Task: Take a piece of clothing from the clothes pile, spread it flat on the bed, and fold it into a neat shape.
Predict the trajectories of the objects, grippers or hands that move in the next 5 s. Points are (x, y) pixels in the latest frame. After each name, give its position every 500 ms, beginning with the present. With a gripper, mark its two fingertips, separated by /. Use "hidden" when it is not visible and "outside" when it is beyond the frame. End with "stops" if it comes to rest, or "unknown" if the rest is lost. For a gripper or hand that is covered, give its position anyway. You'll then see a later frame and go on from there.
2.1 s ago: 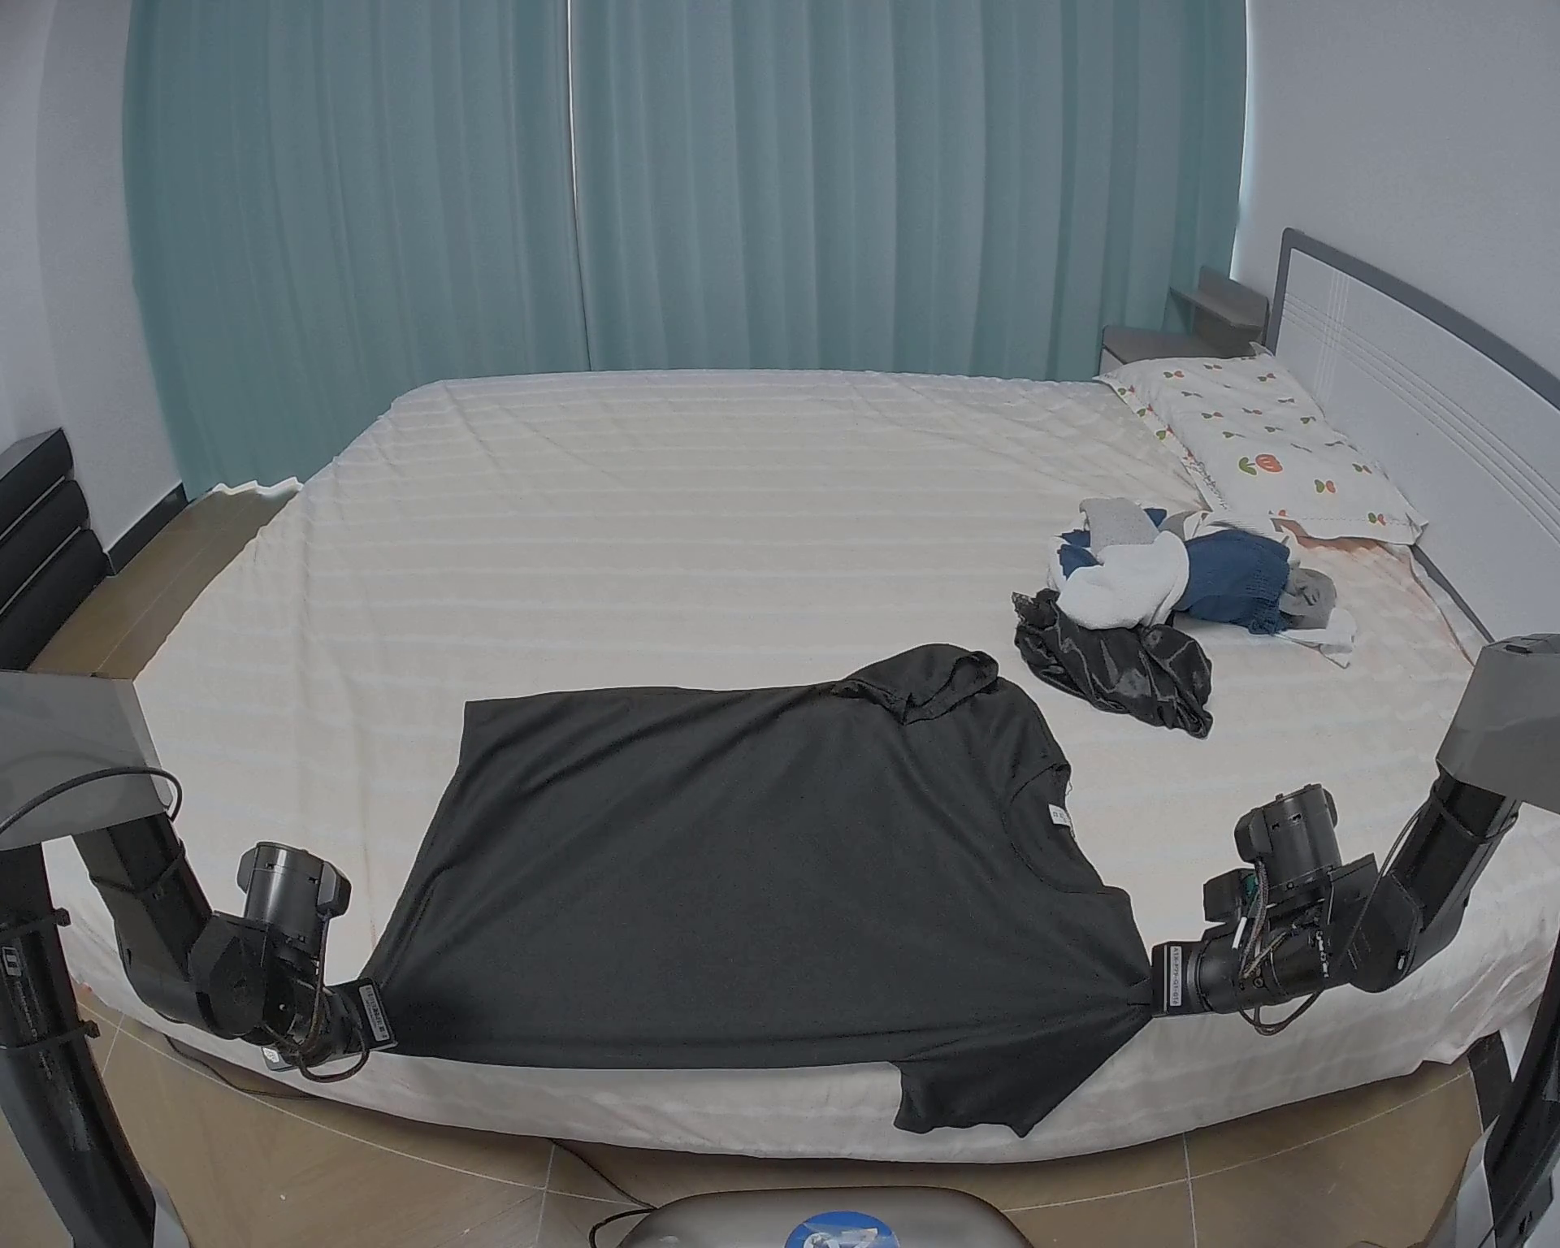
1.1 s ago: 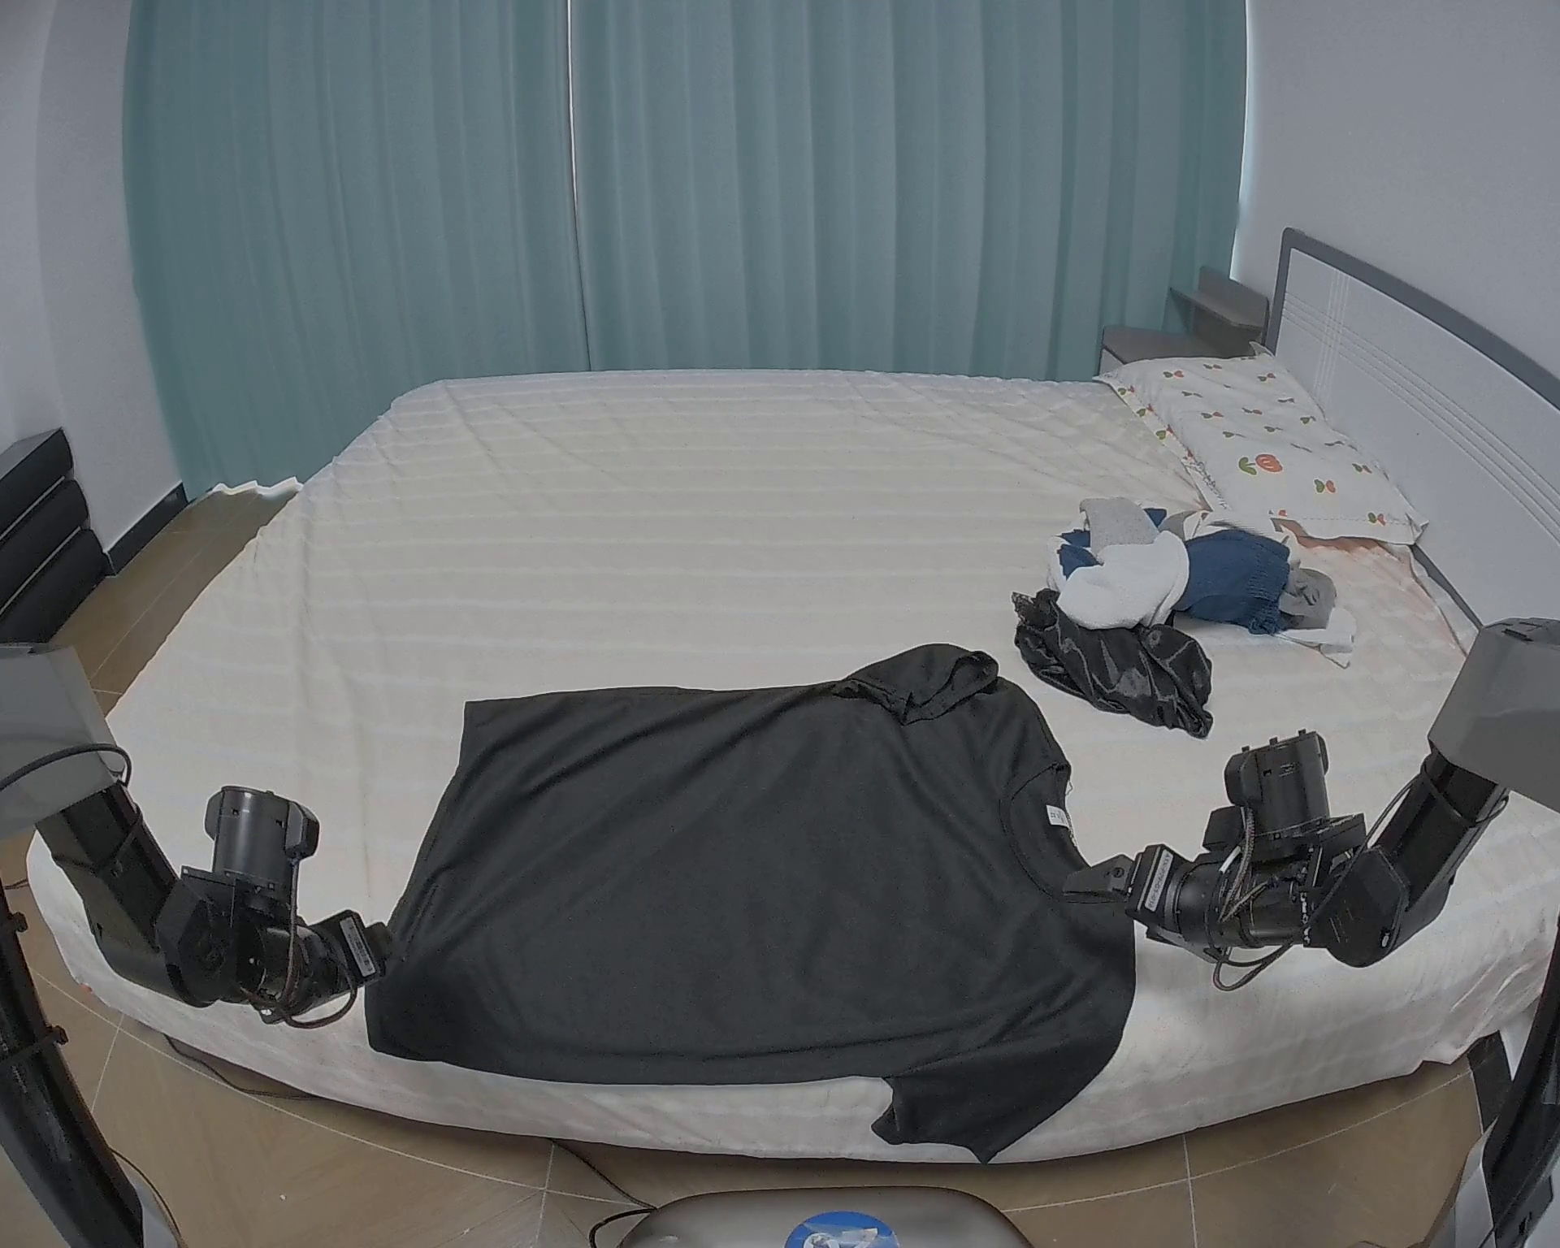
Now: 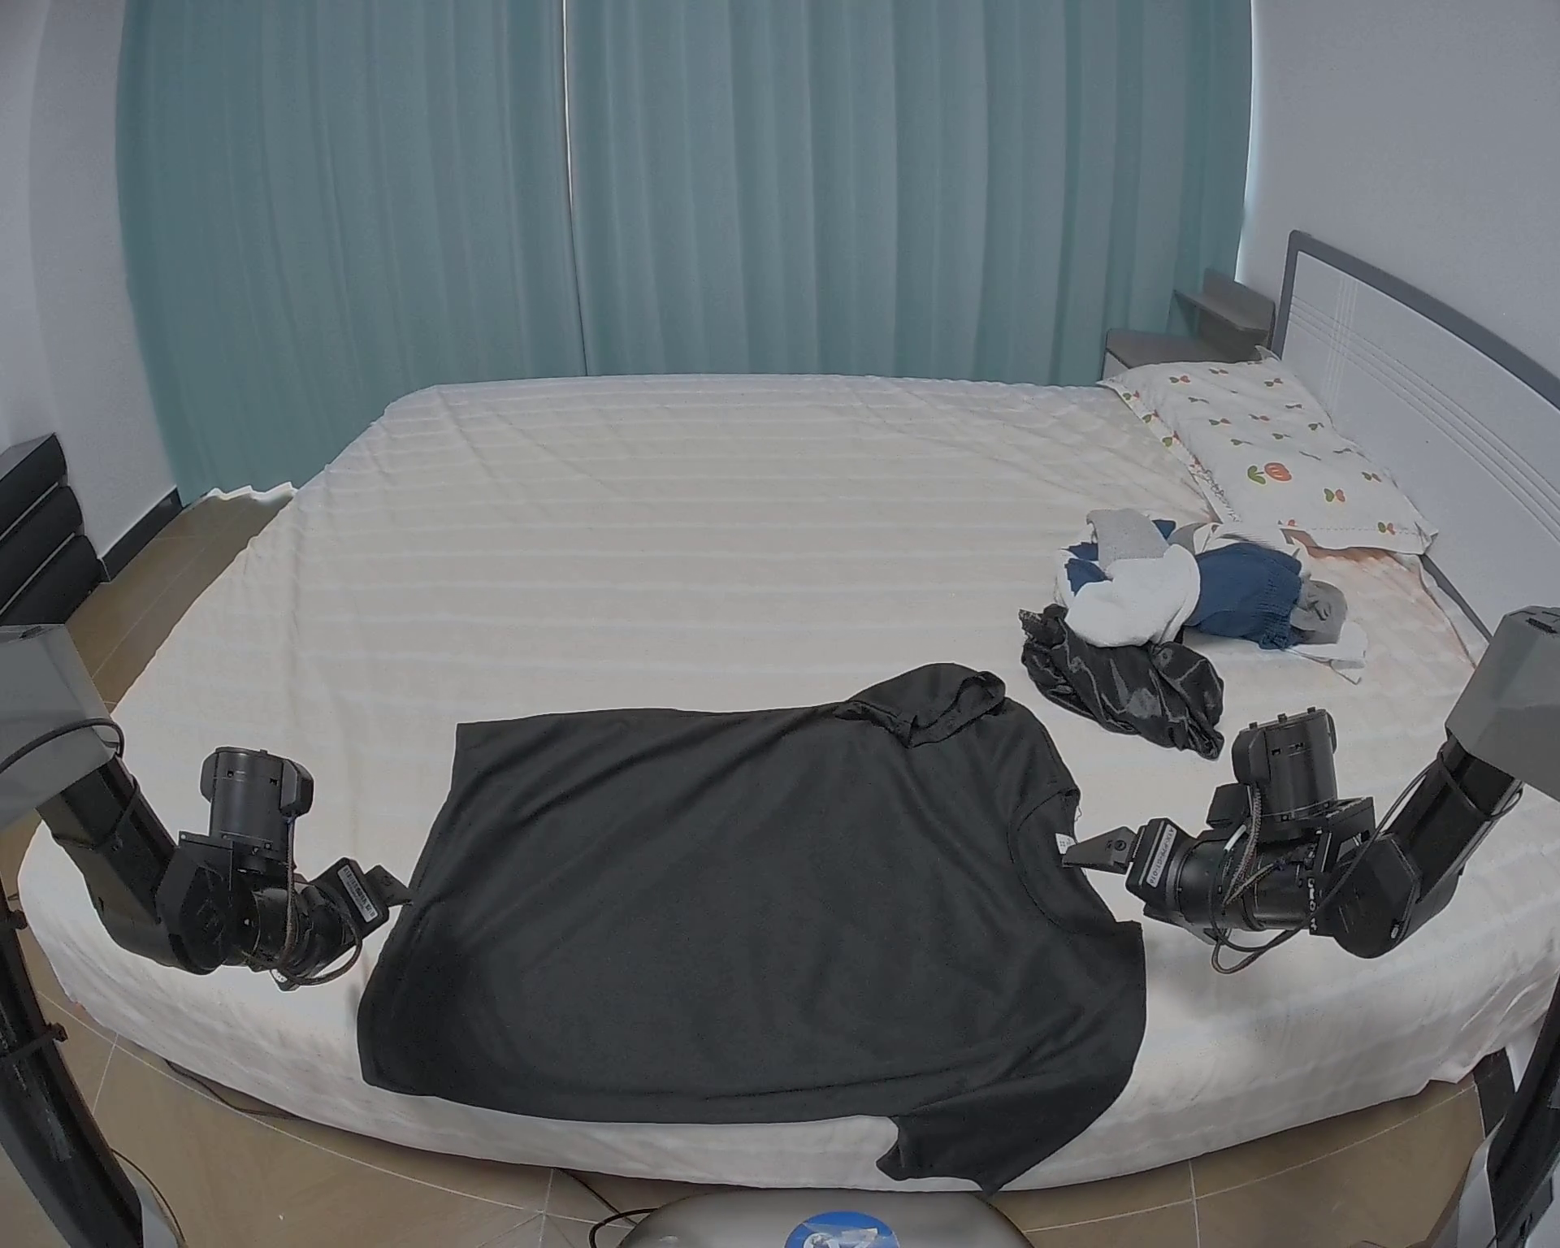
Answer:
black T-shirt: (773, 921) (848, 924) (854, 956) (858, 982) (858, 982) (857, 982) (853, 979) stops
robot's left gripper: (325, 955)/(405, 896) (329, 954)/(407, 891) (370, 939)/(444, 867) (417, 833)/(484, 757) (498, 789)/(562, 722) (520, 814)/(589, 755) (534, 783)/(538, 780) (503, 752)/(507, 749) (493, 759)/(505, 749) (451, 758)/(506, 681) (460, 874)/(513, 784)
robot's right gripper: (1071, 848)/(1147, 899) (1069, 846)/(1146, 898) (1069, 845)/(1145, 897) (1065, 846)/(1143, 897) (1071, 851)/(1148, 902) (1071, 855)/(1149, 906) (1071, 854)/(1149, 906) (1071, 852)/(1149, 904) (1072, 795)/(1141, 859) (1043, 706)/(1111, 775) (974, 714)/(1046, 772)

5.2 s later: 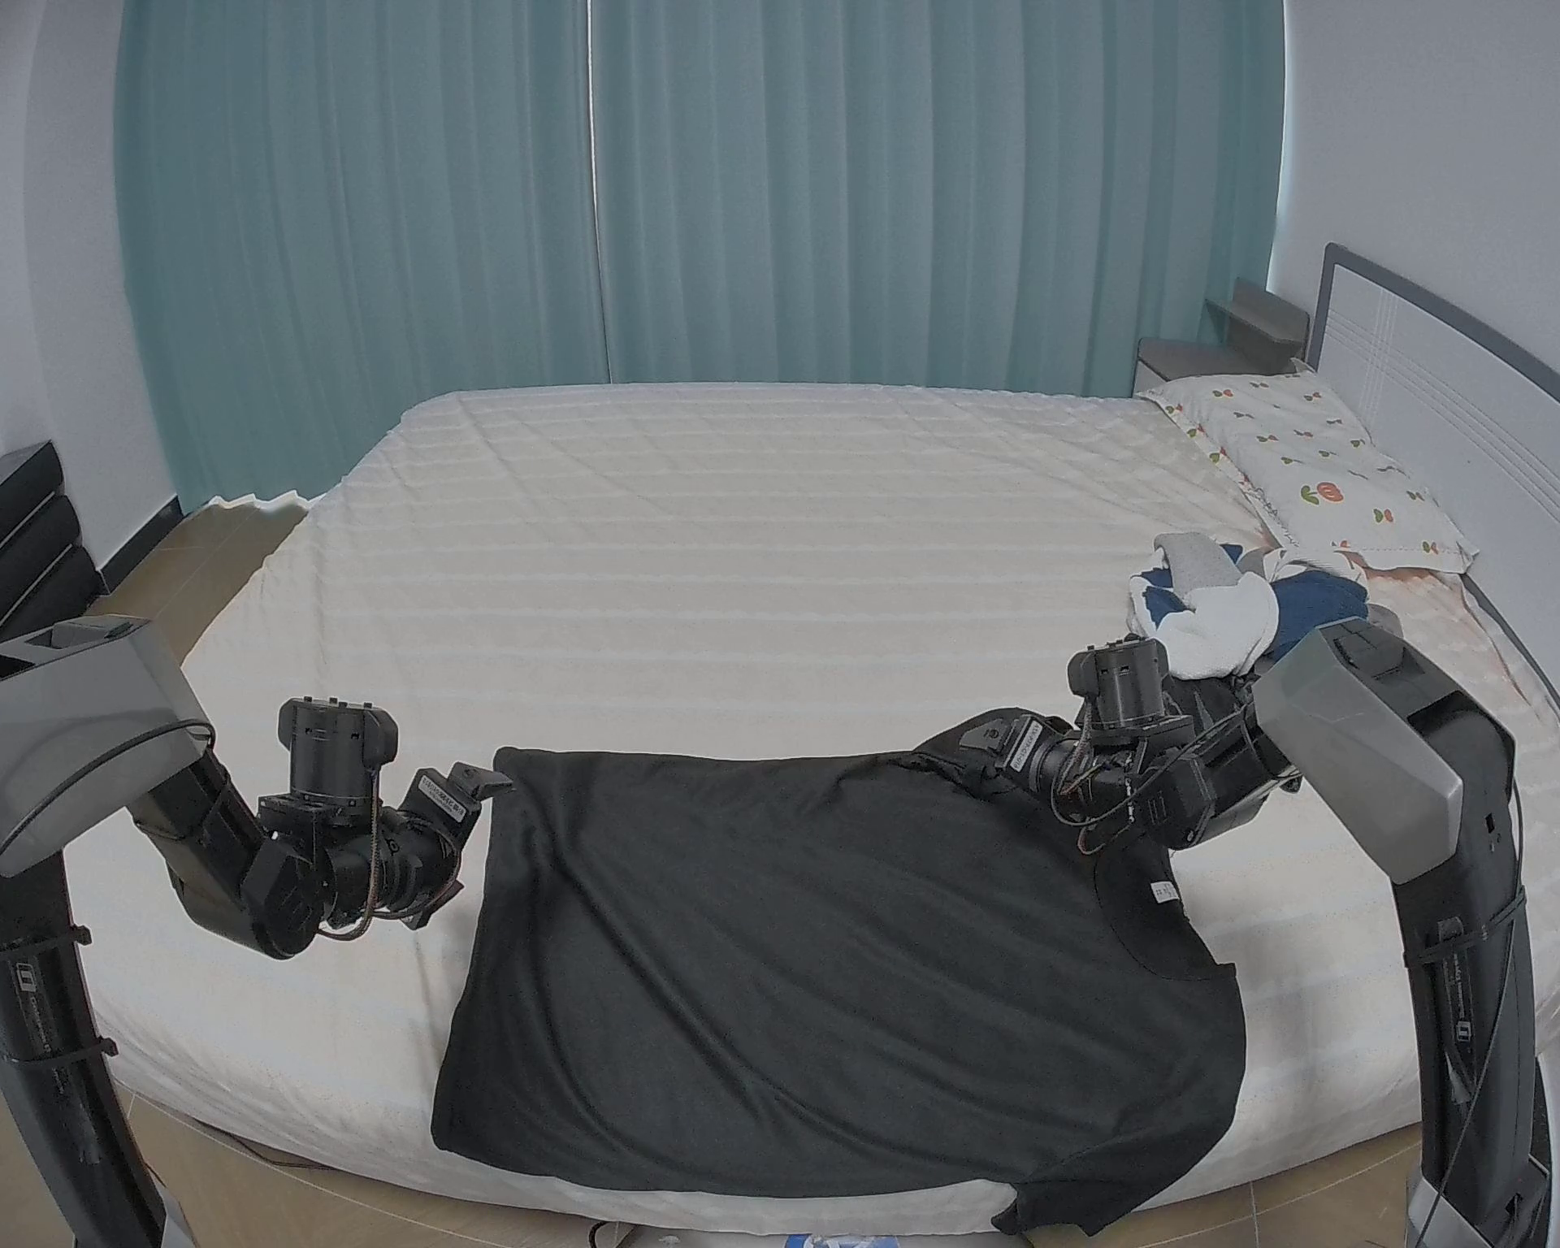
robot's left gripper: (462, 880)/(510, 785) (452, 901)/(500, 807) (443, 911)/(490, 816) (441, 917)/(488, 822) (441, 920)/(488, 825) (442, 925)/(490, 832) (443, 927)/(491, 833) (443, 927)/(491, 833) (443, 928)/(491, 835) (445, 931)/(494, 837) (456, 928)/(504, 834)
robot's right gripper: (971, 733)/(1044, 785) (941, 723)/(1012, 772) (927, 610)/(986, 657) (954, 635)/(1014, 679) (1018, 654)/(1085, 689) (1008, 682)/(1075, 715) (1020, 702)/(1070, 727) (1071, 680)/(1074, 681) (1080, 670)/(1085, 673) (1063, 663)/(1129, 701) (1100, 734)/(1171, 772)

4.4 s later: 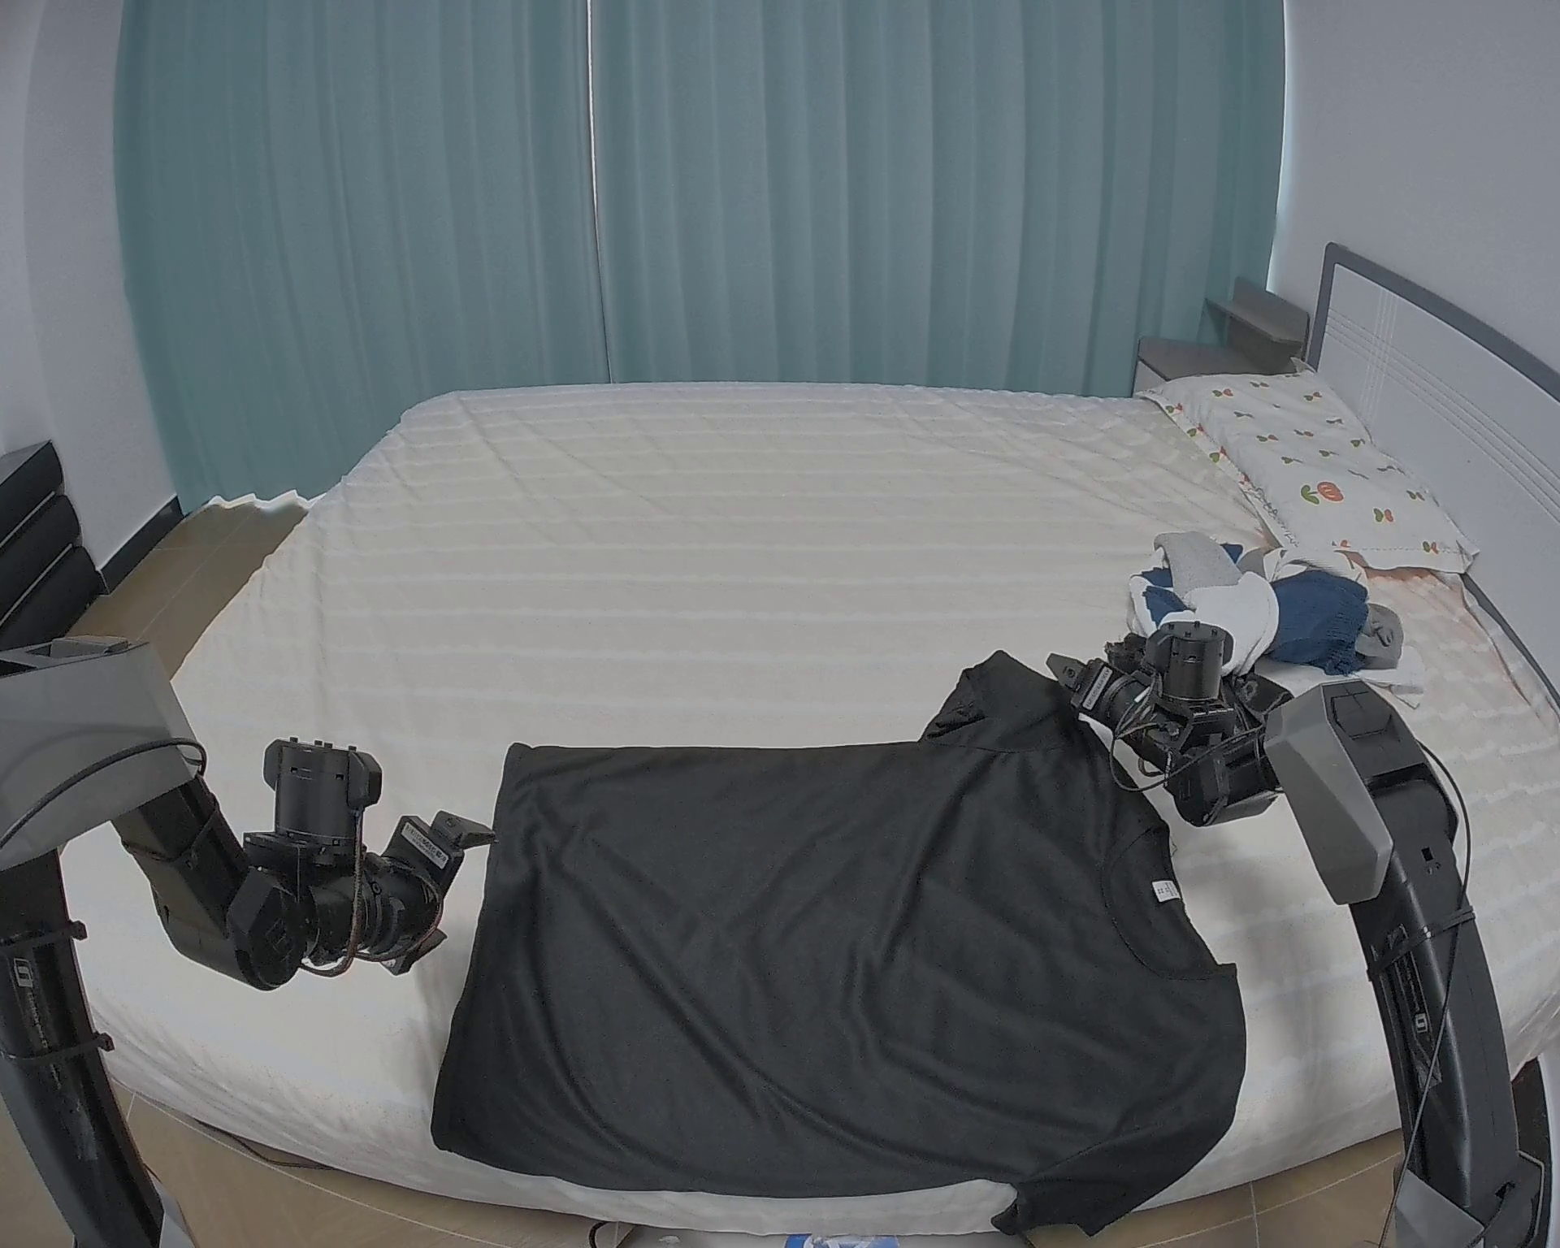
robot's left gripper: (445, 930)/(493, 837) (454, 932)/(502, 839) (461, 901)/(508, 807) (464, 842)/(513, 751) (471, 773)/(525, 695) (487, 779)/(549, 716) (517, 762)/(523, 756) (509, 754)/(512, 750) (506, 745)/(509, 742) (491, 735)/(495, 731) (492, 758)/(508, 742)
robot's right gripper: (1059, 651)/(1124, 689) (1089, 724)/(1159, 762) (1117, 711)/(1188, 752) (1101, 711)/(1172, 750) (1086, 729)/(1157, 766) (1066, 734)/(1137, 769) (1054, 724)/(1126, 754) (1046, 717)/(1115, 747) (1095, 714)/(1099, 716) (1114, 684)/(1117, 686) (1099, 692)/(1117, 702)

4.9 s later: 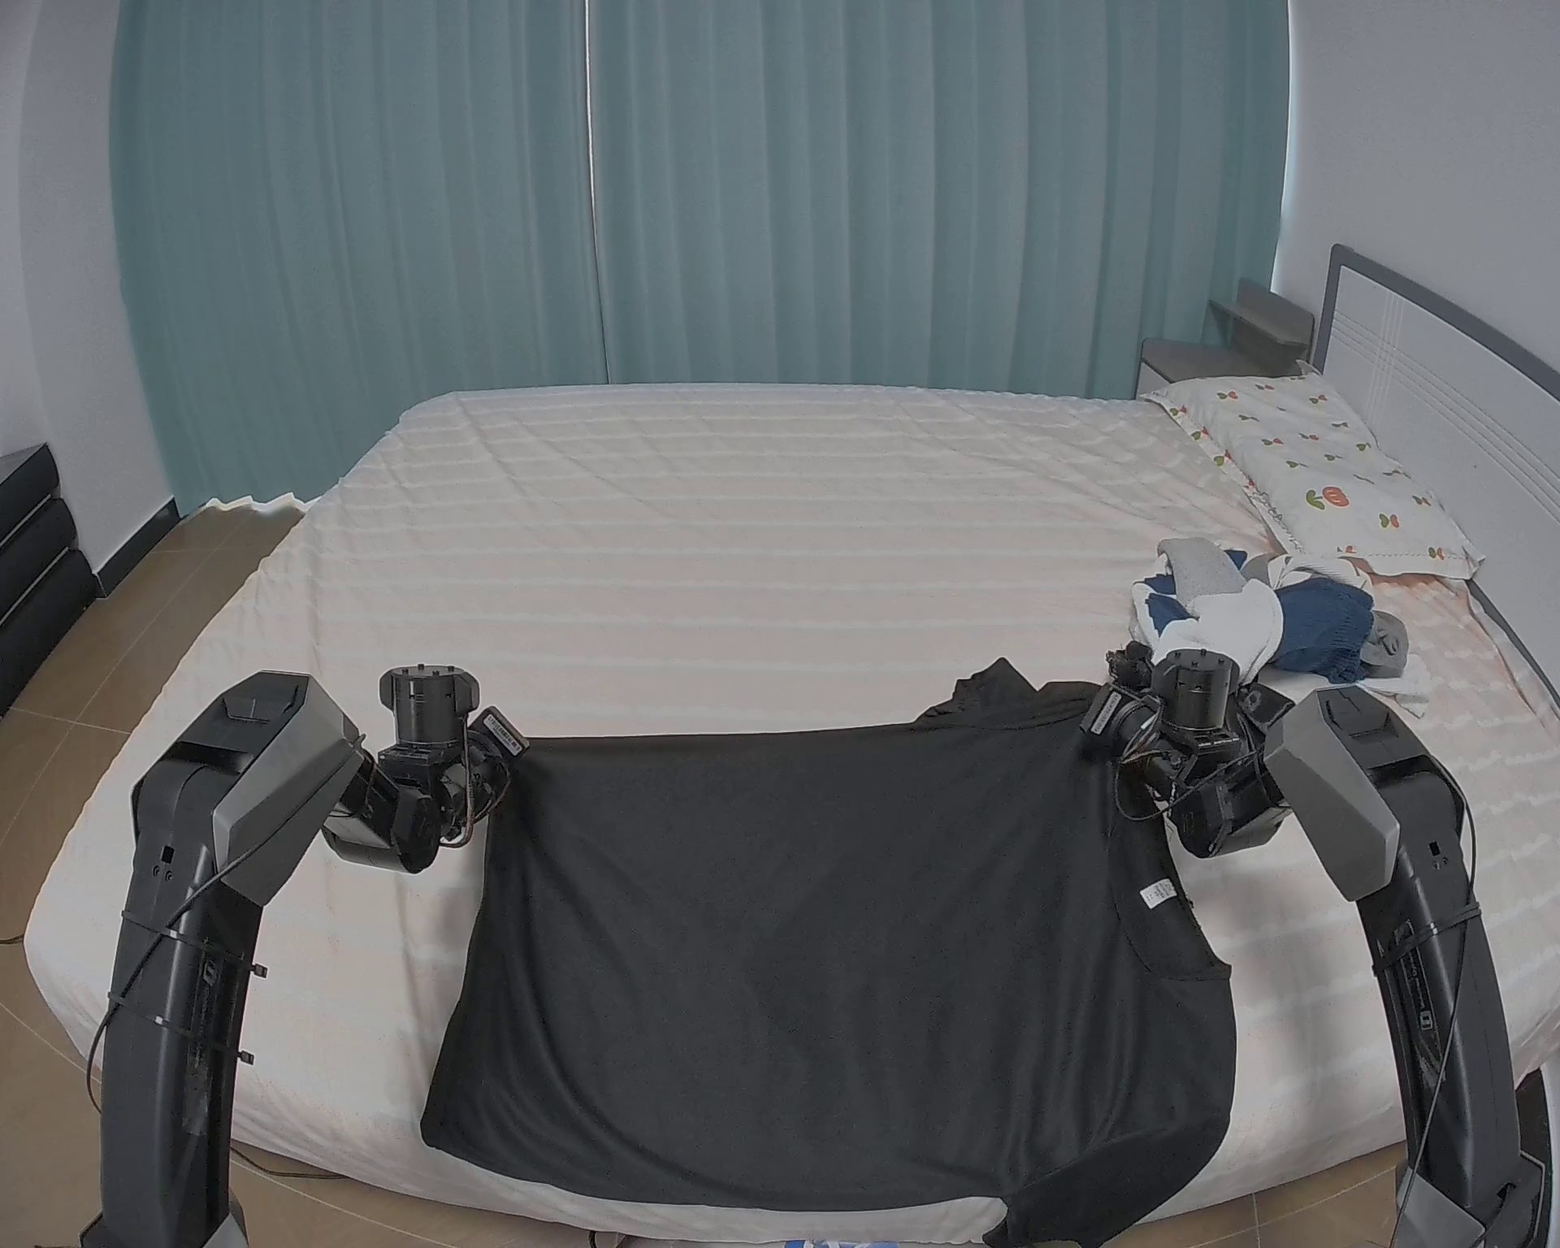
black T-shirt: (843, 968) (844, 943) (845, 919) (846, 895) (846, 856) stops
robot's left gripper: (495, 746)/(499, 741) (469, 783)/(529, 722) (442, 820)/(503, 752) (423, 939)/(487, 869) (433, 991)/(514, 946) (444, 982)/(525, 948) (448, 972)/(530, 948) (451, 980)/(541, 969) (474, 1005)/(479, 1004) (464, 1020)/(469, 1019) (465, 1016)/(470, 1014)
robot's right gripper: (1109, 690)/(1113, 692) (1080, 701)/(1146, 737) (1118, 753)/(1188, 792) (1153, 825)/(1224, 864) (1152, 848)/(1223, 884) (1138, 861)/(1210, 894) (1128, 870)/(1198, 906) (1125, 865)/(1194, 901) (1132, 875)/(1200, 911) (1144, 904)/(1214, 935) (1145, 893)/(1211, 925)

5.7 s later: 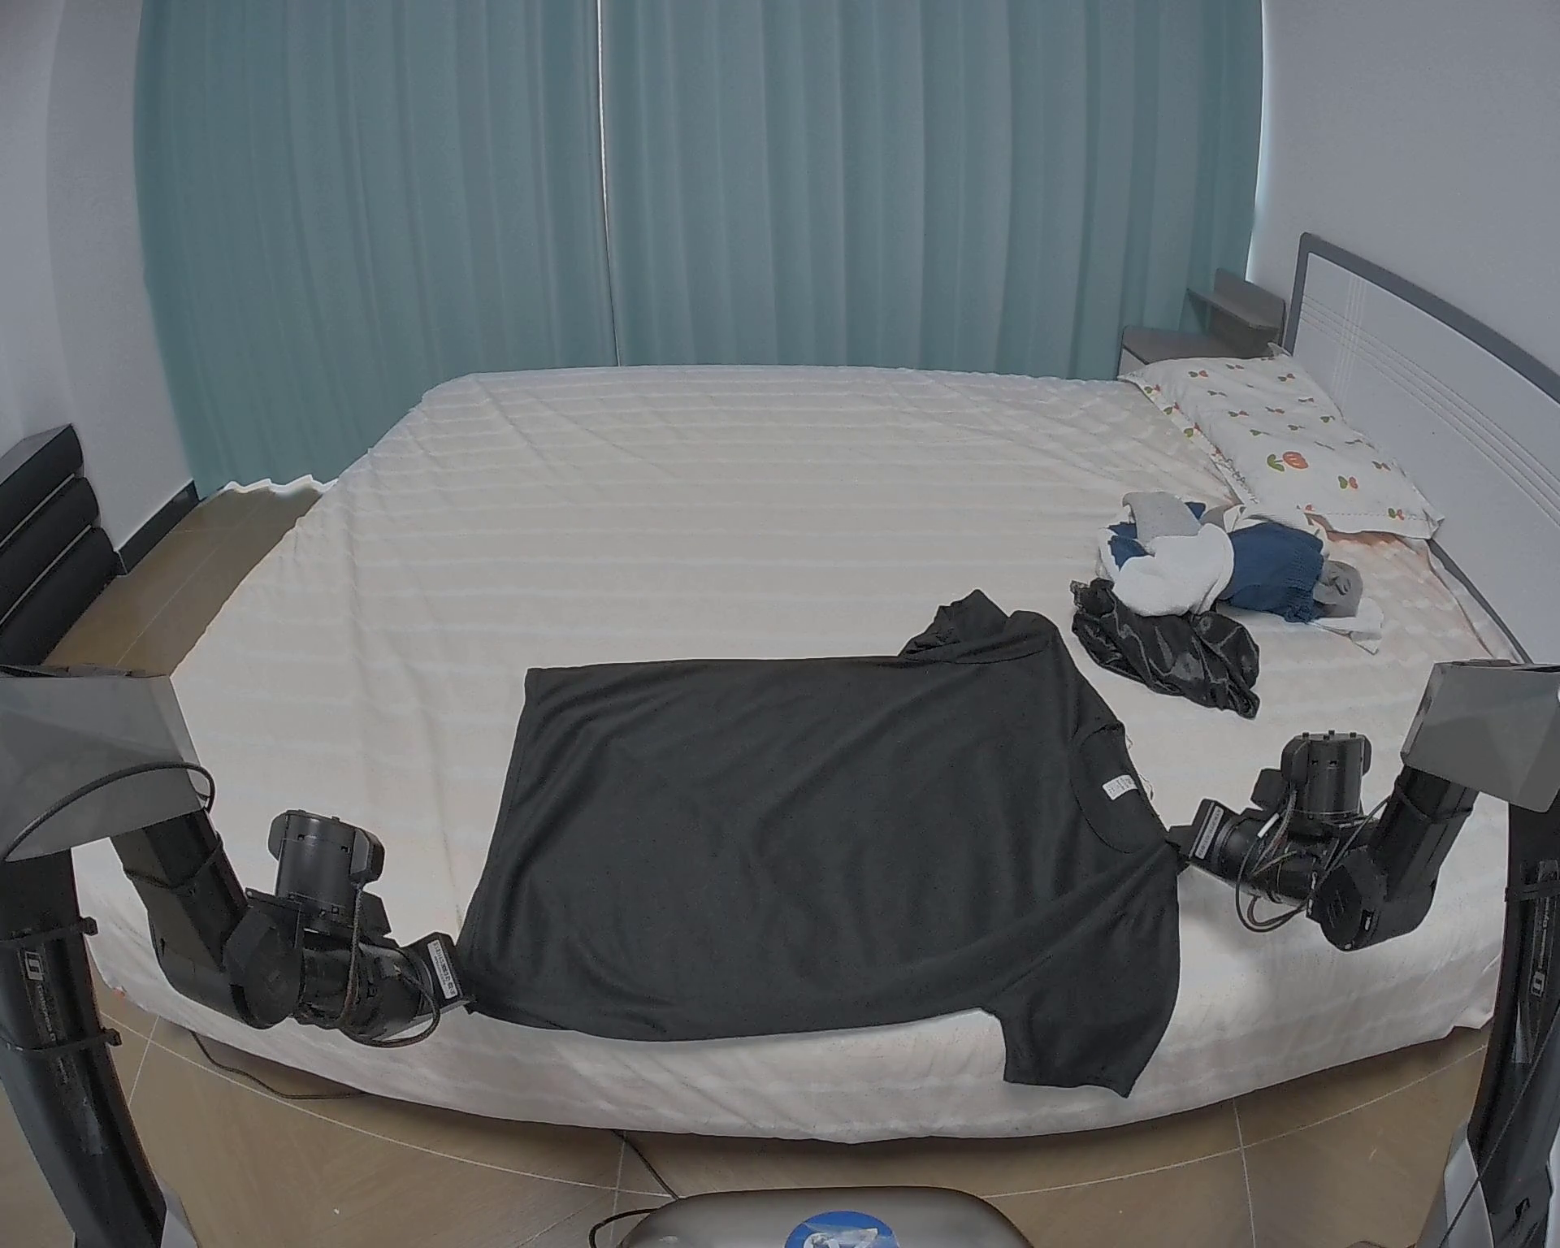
black T-shirt: (843, 843) (842, 839) (841, 835) (842, 833) (842, 832) (843, 831) (843, 839) (843, 849) (843, 859) (838, 876) (831, 896)
robot's left gripper: (466, 996)/(472, 994) (468, 994)/(473, 992) (468, 996)/(472, 994) (468, 997)/(472, 995) (467, 996)/(472, 993) (467, 984)/(471, 981) (445, 978)/(449, 975) (436, 993)/(441, 991) (425, 1017)/(430, 1016) (411, 1046)/(416, 1045) (401, 1078)/(407, 1078)
robot's right gripper: (1176, 825)/(1180, 827) (1156, 785)/(1173, 794) (1143, 847)/(1206, 880) (1107, 943)/(1175, 954) (1125, 937)/(1151, 942) (1155, 958)/(1159, 959) (1177, 989)/(1181, 990) (1190, 1016)/(1194, 1017) (1201, 1044)/(1205, 1044) (1207, 1058)/(1211, 1058) (1215, 1082)/(1220, 1081)

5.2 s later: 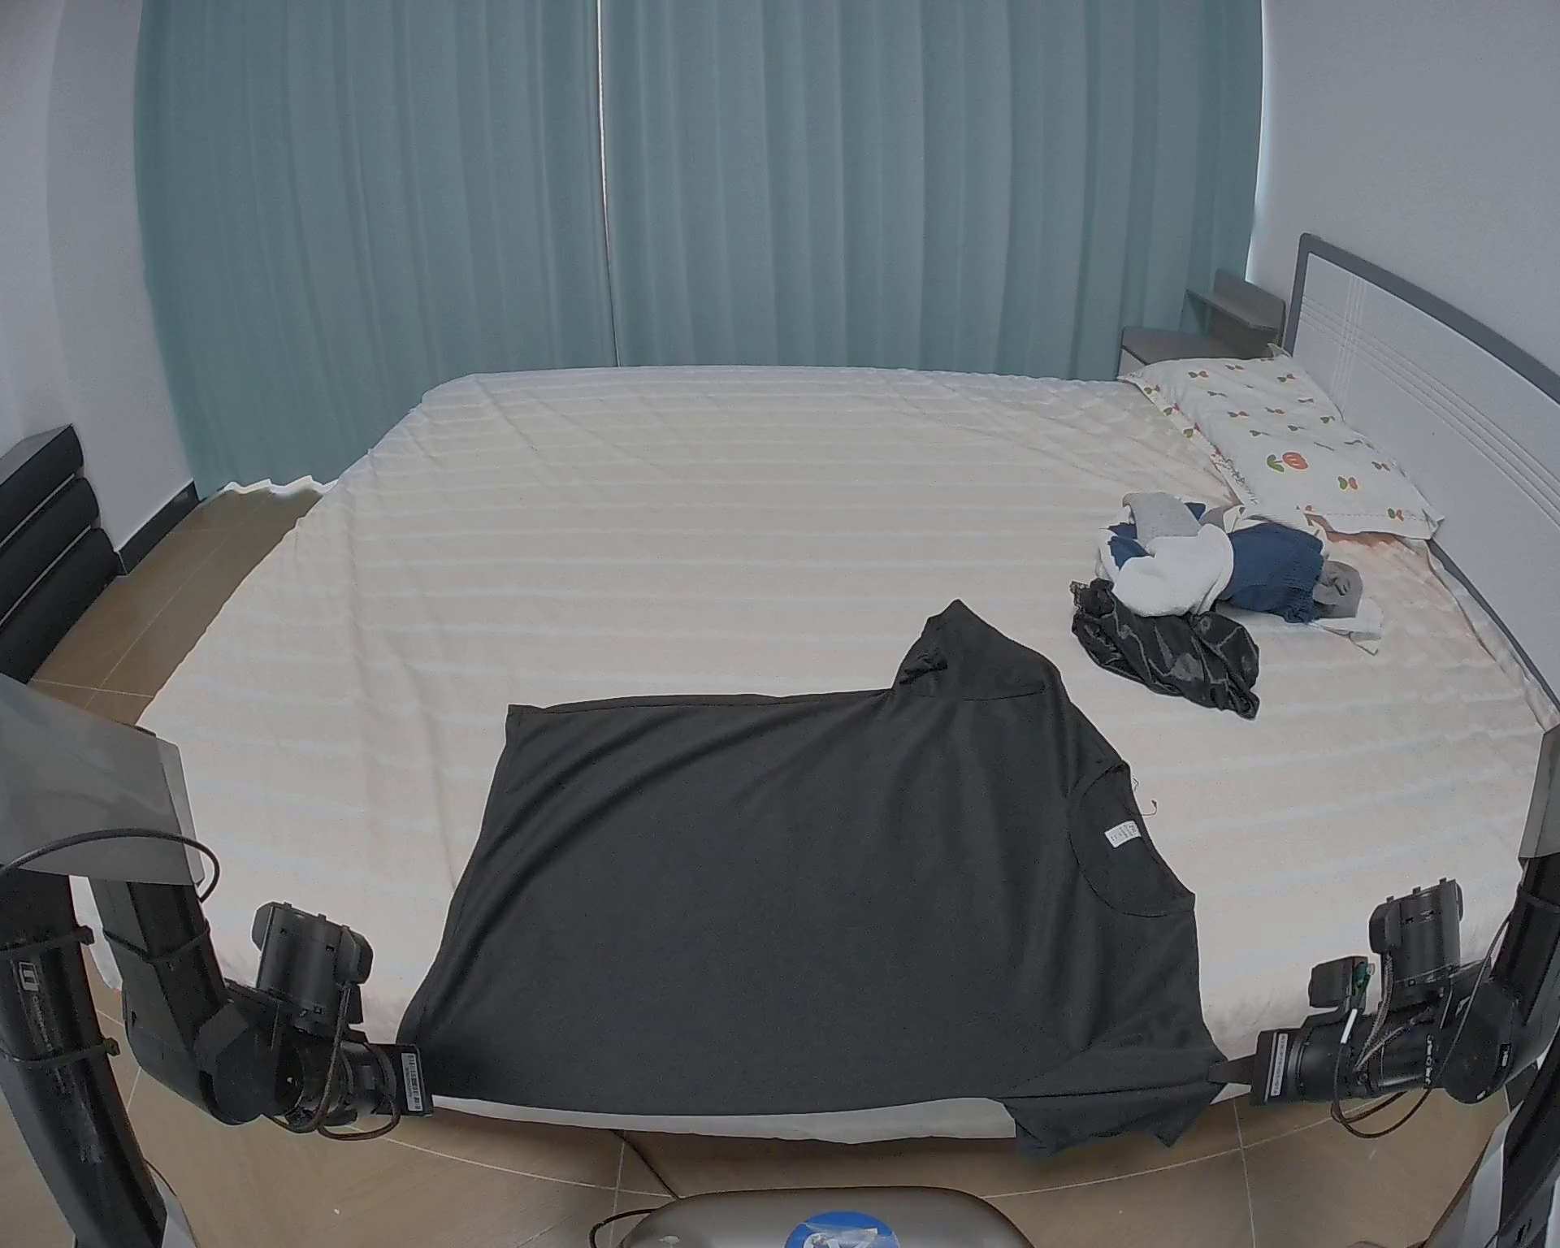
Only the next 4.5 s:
black T-shirt: (829, 904) (828, 878) (827, 851) (826, 840) stops
robot's left gripper: (399, 1078)/(405, 1078) (408, 978)/(413, 977) (411, 901)/(416, 899) (407, 919)/(412, 916) (432, 885)/(437, 882) (456, 874)/(460, 871) (436, 863)/(441, 859) (435, 854)/(440, 850) (460, 863)/(464, 860) (462, 879)/(480, 865)
robot's right gripper: (1217, 1066)/(1221, 1066) (1217, 965)/(1221, 965) (1216, 895)/(1220, 896) (1216, 891)/(1220, 892) (1192, 865)/(1196, 866) (1168, 856)/(1172, 857) (1178, 847)/(1181, 848) (1179, 843)/(1183, 843) (1156, 845)/(1160, 846) (1132, 857)/(1137, 858)

